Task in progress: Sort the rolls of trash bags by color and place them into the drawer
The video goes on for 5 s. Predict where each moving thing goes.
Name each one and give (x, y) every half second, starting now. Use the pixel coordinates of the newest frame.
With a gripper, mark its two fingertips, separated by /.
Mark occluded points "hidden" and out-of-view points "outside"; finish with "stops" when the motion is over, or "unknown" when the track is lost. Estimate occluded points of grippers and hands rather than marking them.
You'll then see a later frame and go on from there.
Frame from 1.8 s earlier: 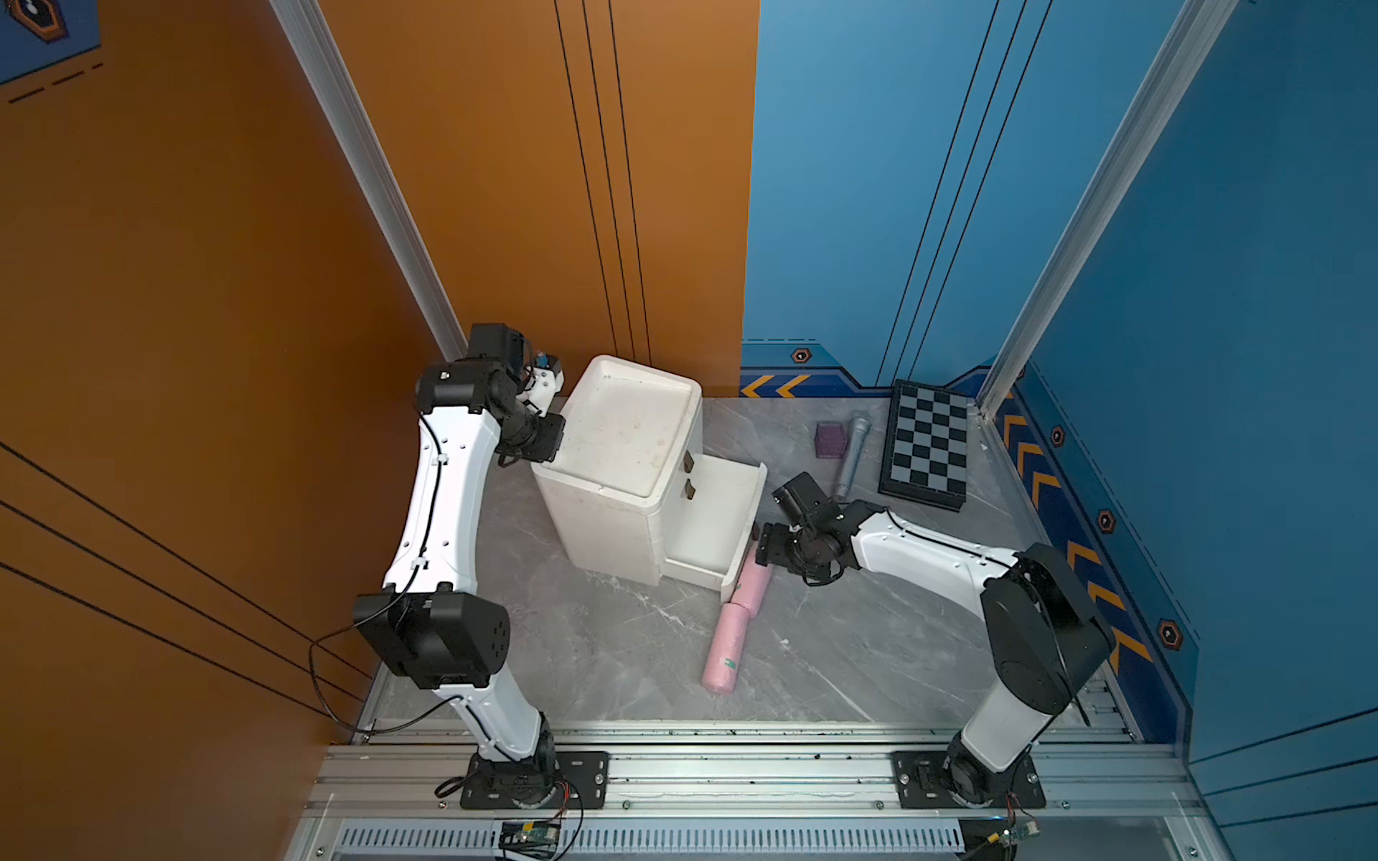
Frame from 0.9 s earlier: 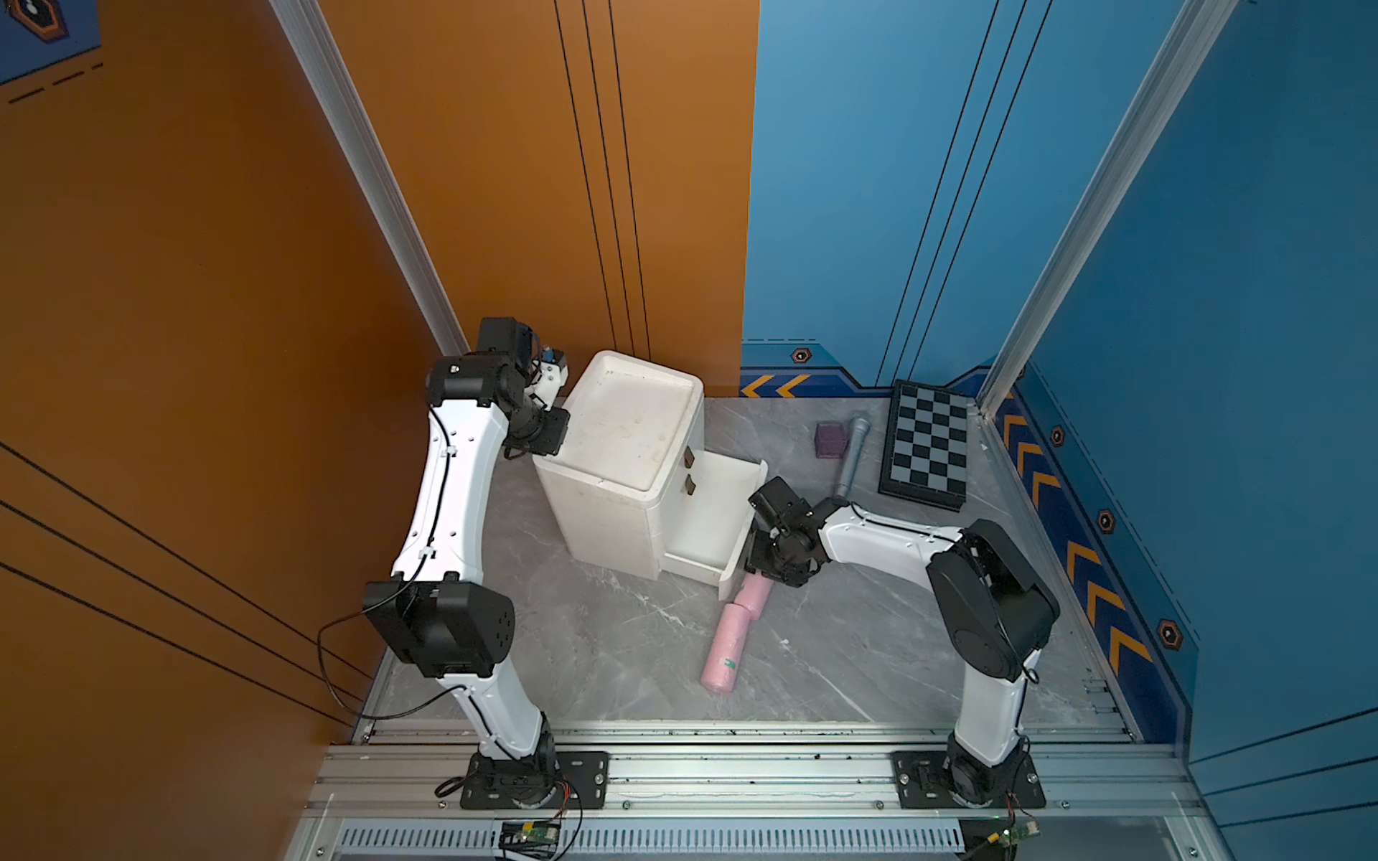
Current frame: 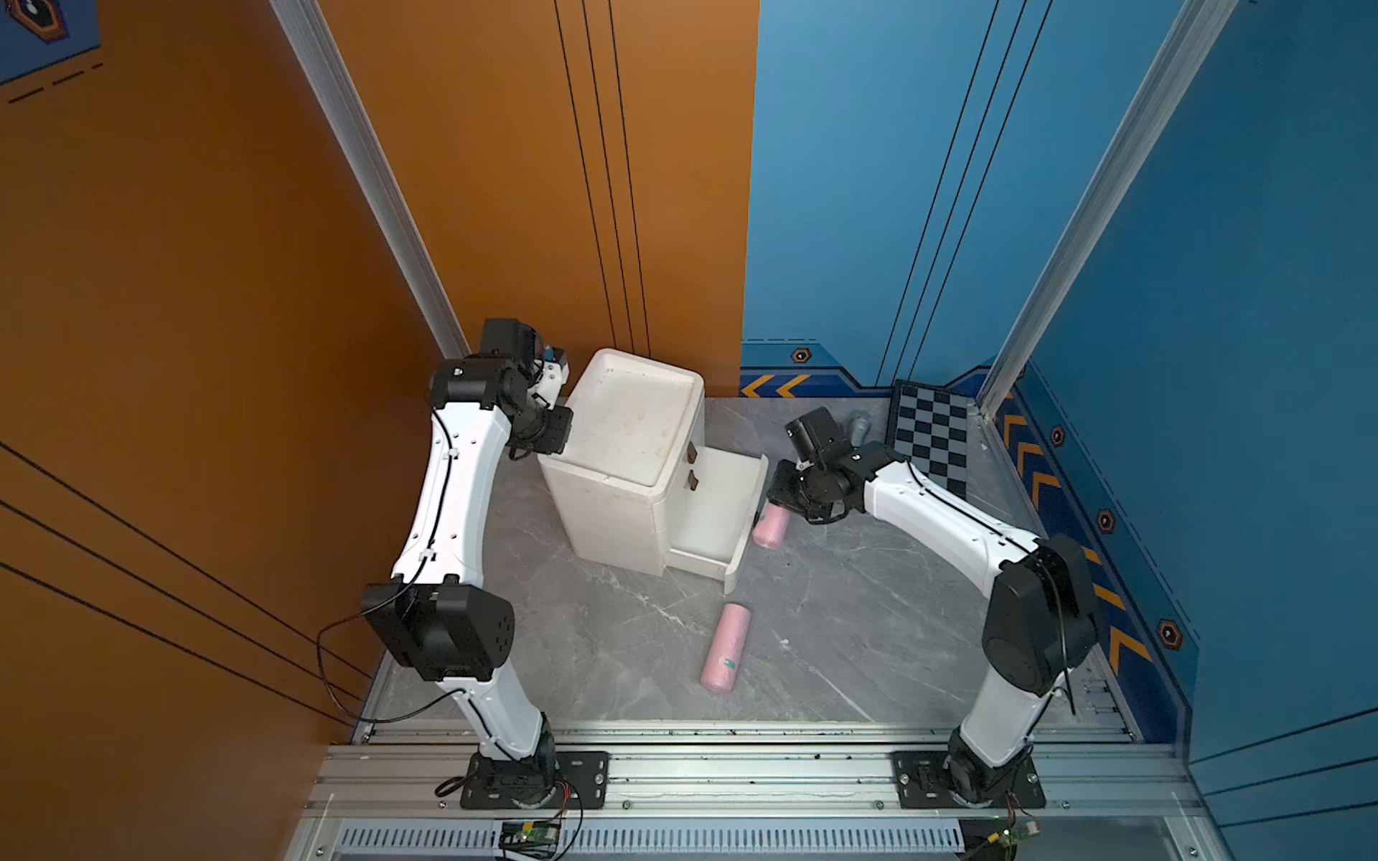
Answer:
pink trash bag roll: (775, 514) (747, 499) (719, 505) (705, 509) stops
pink trash bag roll with label: (728, 646) (728, 646) (728, 646) (728, 646) (728, 646) (728, 646) (727, 646) (723, 642) (743, 549) (740, 530) (737, 512)
robot's right gripper: (769, 497)/(787, 504) (736, 485)/(752, 489) (705, 488)/(725, 494) (700, 485)/(733, 495) (736, 521)/(773, 530) (720, 607)/(767, 609) (713, 635)/(759, 638) (713, 627)/(734, 630) (736, 526)/(753, 533) (729, 471)/(746, 478) (723, 475)/(745, 484)

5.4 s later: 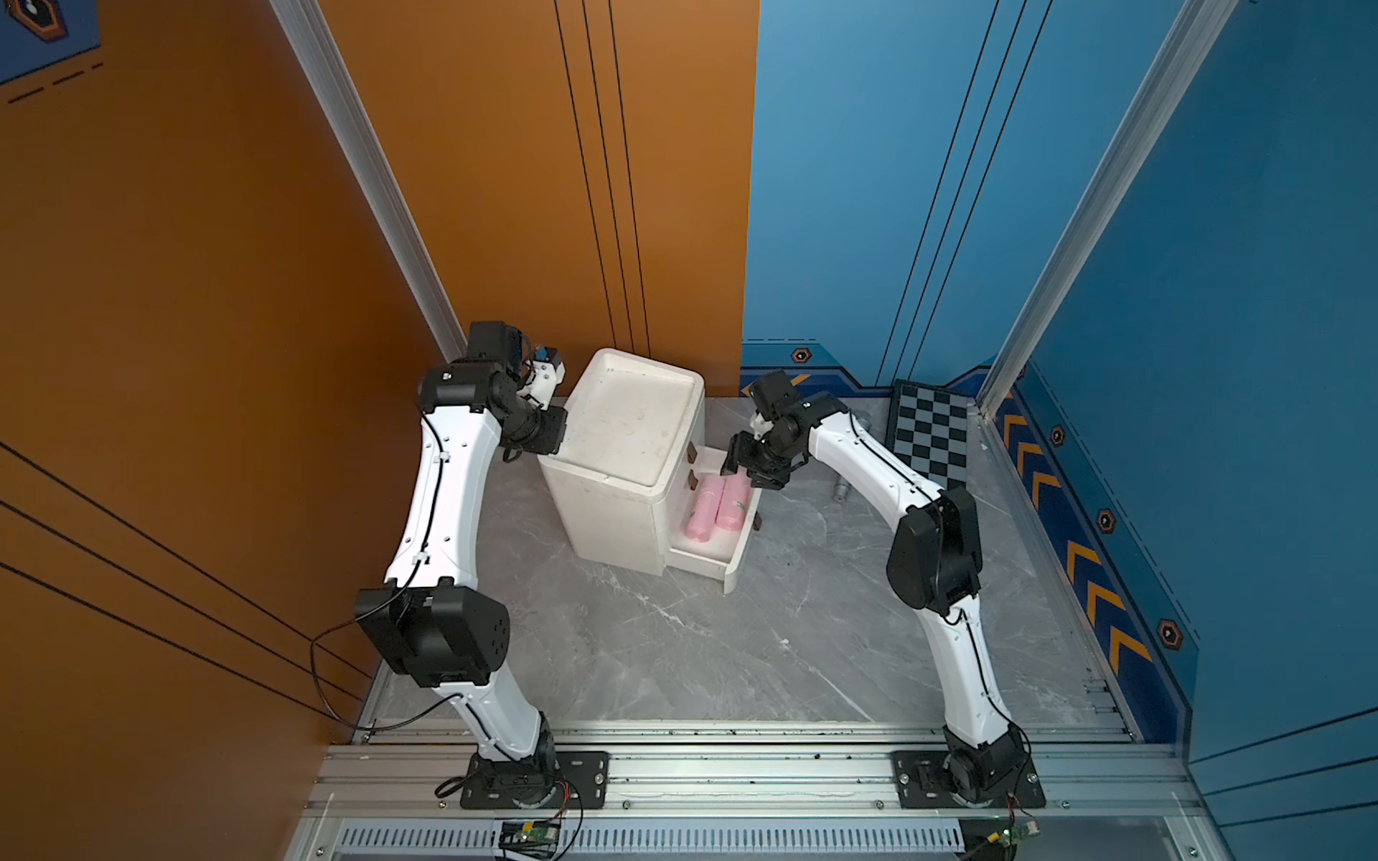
pink trash bag roll with label: (734, 497) (733, 496) (728, 495) (706, 492) hidden hidden hidden hidden hidden hidden hidden
white drawer cabinet: (622, 463) (622, 463) (622, 463) (622, 463) (622, 463) (622, 463) (622, 463) (622, 463) (617, 458) (605, 449) (589, 439)
white bottom drawer: (715, 514) (715, 514) (711, 514) (692, 512) (671, 508) (665, 506) (665, 506) (658, 504) (652, 504) (636, 500) (619, 491)
robot's left gripper: (553, 441)/(561, 443) (553, 441)/(561, 443) (553, 442)/(561, 443) (553, 442)/(561, 444) (554, 442)/(562, 443) (554, 442)/(562, 444) (554, 441)/(563, 443) (555, 441)/(563, 443) (543, 430)/(563, 435) (509, 409)/(571, 413) (454, 429)/(523, 419)
robot's right gripper: (722, 472)/(751, 483) (785, 476)/(786, 476) (768, 527)/(768, 527) (741, 523)/(742, 523) (693, 503)/(694, 503) (692, 499)/(692, 500) (710, 530)/(710, 531) (685, 529)/(685, 529) (667, 556)/(668, 556) (618, 571)/(619, 571) (597, 553)/(598, 554)

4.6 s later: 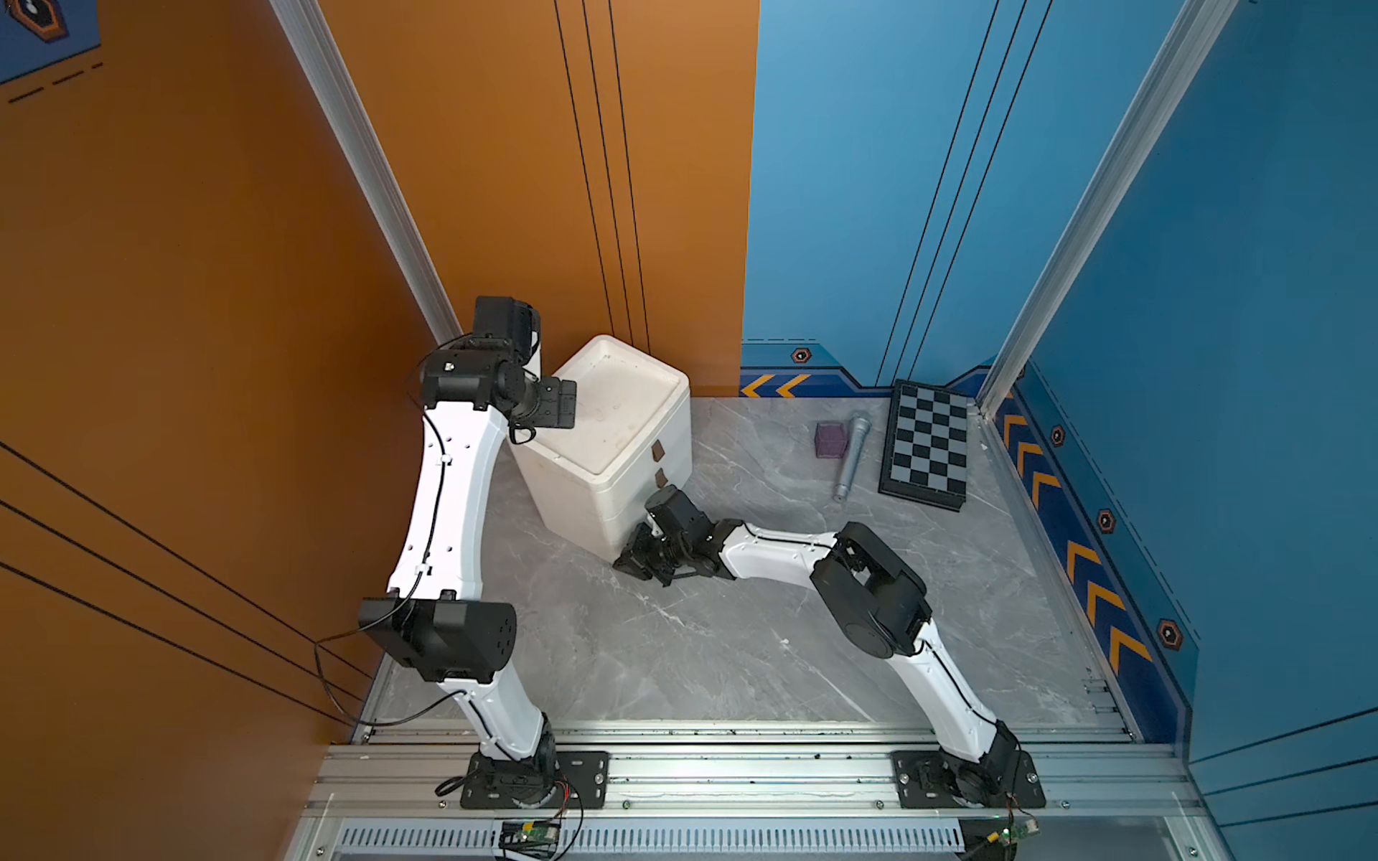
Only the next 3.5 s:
robot's left gripper: (500, 405)/(564, 408) (444, 447)/(512, 432) (411, 478)/(478, 449) (444, 506)/(506, 484) (487, 526)/(542, 510) (510, 536)/(562, 523) (538, 526)/(590, 523) (538, 526)/(590, 523)
robot's right gripper: (614, 566)/(615, 566) (597, 553)/(598, 554) (638, 504)/(650, 508) (790, 462)/(840, 465) (938, 525)/(996, 543) (921, 527)/(975, 544) (901, 513)/(955, 522) (901, 513)/(955, 522)

